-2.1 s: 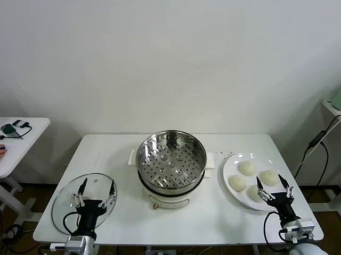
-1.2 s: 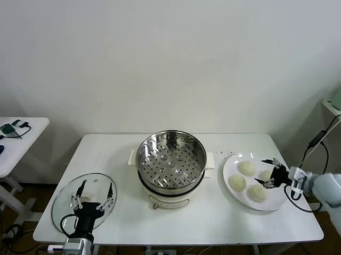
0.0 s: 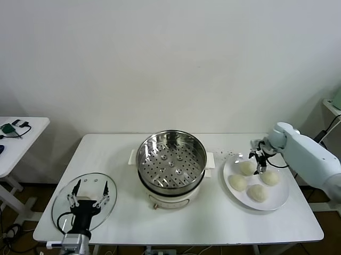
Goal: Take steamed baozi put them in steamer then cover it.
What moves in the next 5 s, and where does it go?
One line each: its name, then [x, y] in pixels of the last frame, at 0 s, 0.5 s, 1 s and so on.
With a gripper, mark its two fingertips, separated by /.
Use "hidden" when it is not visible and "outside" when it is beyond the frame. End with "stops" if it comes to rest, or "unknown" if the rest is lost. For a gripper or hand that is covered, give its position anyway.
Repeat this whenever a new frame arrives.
white baozi: [247, 168] [247, 164] [246, 161] [238, 148] [211, 127] [184, 132] [177, 143] [172, 151] stops
robot's left gripper: [81, 179]/[106, 180] [80, 178]/[106, 180] [79, 179]/[105, 180] [79, 180]/[105, 182] [80, 183]/[106, 185] [79, 184]/[105, 186] stops
robot's right gripper: [249, 160]/[253, 176] [247, 163]/[252, 177] [247, 160]/[252, 173] [230, 133]/[241, 145] [193, 123]/[209, 130] [171, 137]/[188, 138] [166, 150]/[182, 150] [163, 151]/[183, 150] [178, 132]/[198, 138] [224, 136]/[235, 154] [237, 165]/[244, 183]

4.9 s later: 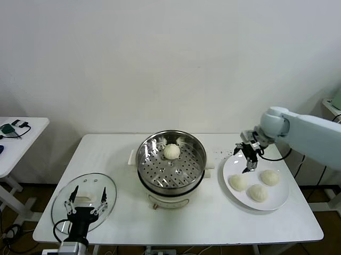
white baozi: [238, 182] [238, 182] [238, 182] [229, 176] [206, 159] [183, 142] [168, 137] [163, 150] [159, 163] [158, 166] [158, 166]
robot's left gripper: [78, 185]/[105, 186] [77, 187]/[104, 188] [78, 188]/[104, 190] [78, 189]/[104, 190] [79, 190]/[106, 191] stops
robot's right gripper: [237, 161]/[244, 179] [238, 174]/[243, 192] [239, 176]/[243, 192] [239, 174]/[243, 189] [228, 140]/[231, 155] [188, 120]/[191, 136] [163, 138]/[167, 154] [159, 155]/[163, 171] [159, 156]/[163, 174] [182, 139]/[187, 157] [228, 148]/[233, 167]

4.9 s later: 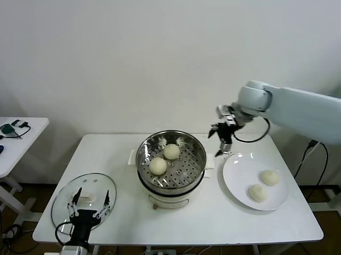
white baozi: [258, 193] [258, 193] [258, 193] [258, 193] [257, 191] [249, 157] [217, 133] [183, 158] [175, 177] stops
robot's left gripper: [82, 187]/[108, 190] [81, 189]/[107, 192] [79, 189]/[105, 191] [78, 190]/[105, 192] [78, 190]/[104, 192] [80, 191]/[106, 193] stops
robot's right gripper: [219, 143]/[224, 162] [249, 169]/[255, 188] [259, 183]/[265, 202] [258, 185]/[264, 203] [256, 183]/[262, 199] [241, 146]/[254, 158] [204, 132]/[222, 138] [173, 161]/[191, 161] [166, 179]/[186, 177] [167, 169]/[188, 168] [198, 135]/[216, 148]

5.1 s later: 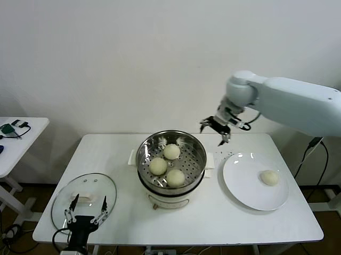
white baozi: [270, 177] [270, 177] [270, 177] [269, 177] [268, 177] [261, 162] [229, 138] [206, 137] [192, 152] [186, 161] [186, 162]
robot's left gripper: [79, 193]/[105, 195] [77, 195]/[103, 197] [77, 196]/[103, 198] [76, 197]/[103, 199] [76, 197]/[102, 198] [77, 196]/[104, 197] [83, 192]/[110, 194] [86, 189]/[113, 192] [84, 189]/[111, 192] [85, 187]/[112, 190] [85, 186]/[112, 189]
robot's right gripper: [210, 133]/[226, 148] [257, 154]/[265, 172] [273, 167]/[281, 185] [270, 171]/[276, 188] [269, 172]/[274, 186] [261, 157]/[265, 171] [227, 125]/[229, 139] [196, 130]/[199, 145] [188, 147]/[190, 161] [187, 152]/[190, 169] [188, 142]/[191, 161]

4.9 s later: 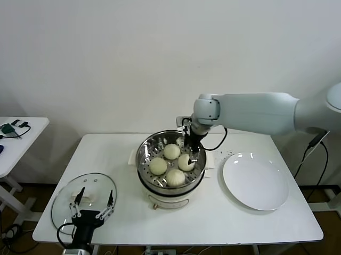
glass lid with white handle: [84, 204] [84, 204] [84, 204] [84, 204] [84, 204] [84, 204] [84, 201] [86, 198] [86, 194] [82, 190] [85, 180]
robot's left gripper: [85, 187]/[112, 189] [82, 185]/[109, 188] [79, 183]/[106, 188] [83, 181]/[104, 193] [89, 184]/[94, 200] [81, 184]/[83, 199] [81, 176]/[84, 189] [84, 177]/[86, 184] [87, 180]/[87, 181] [83, 174]/[84, 175] [75, 161]/[76, 162]
robot's right gripper: [187, 145]/[190, 164] [191, 125]/[191, 145] [204, 116]/[194, 133] [226, 125]/[211, 137] [248, 145]/[232, 152] [258, 153]/[240, 159] [259, 157]/[242, 163] [258, 159]/[241, 165] [258, 161]/[241, 167] stops

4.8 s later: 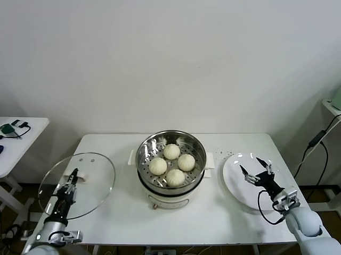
glass lid with white handle: [77, 186] [97, 171] [124, 159] [155, 156] [172, 157] stops
robot's left gripper: [77, 168]/[78, 169] [85, 152]/[86, 153] [125, 139]/[126, 140] [155, 135]/[155, 136] [172, 138]/[173, 139] [172, 139]/[172, 141] [172, 140]/[172, 142] [173, 142]/[173, 144] [170, 140]/[171, 146] [159, 140]/[164, 156] [109, 150]/[123, 164]
robot's right gripper: [257, 161]/[240, 168] [255, 160]/[238, 167] [258, 160]/[241, 168] [262, 162]/[245, 169] stops

